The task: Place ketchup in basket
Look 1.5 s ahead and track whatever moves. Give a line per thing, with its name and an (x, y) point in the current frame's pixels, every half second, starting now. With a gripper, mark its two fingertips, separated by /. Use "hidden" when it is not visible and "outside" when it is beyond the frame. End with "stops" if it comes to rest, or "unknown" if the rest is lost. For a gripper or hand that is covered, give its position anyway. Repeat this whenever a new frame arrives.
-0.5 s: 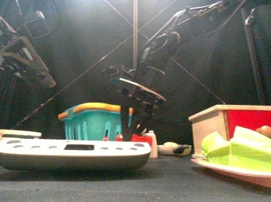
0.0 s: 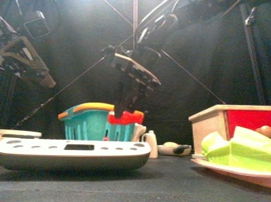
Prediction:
red ketchup bottle: (126, 118) (108, 109) (97, 104) hidden
right gripper: (118, 119)/(126, 118) (102, 110)/(110, 110) (92, 108)/(99, 109) (89, 115)/(98, 116)

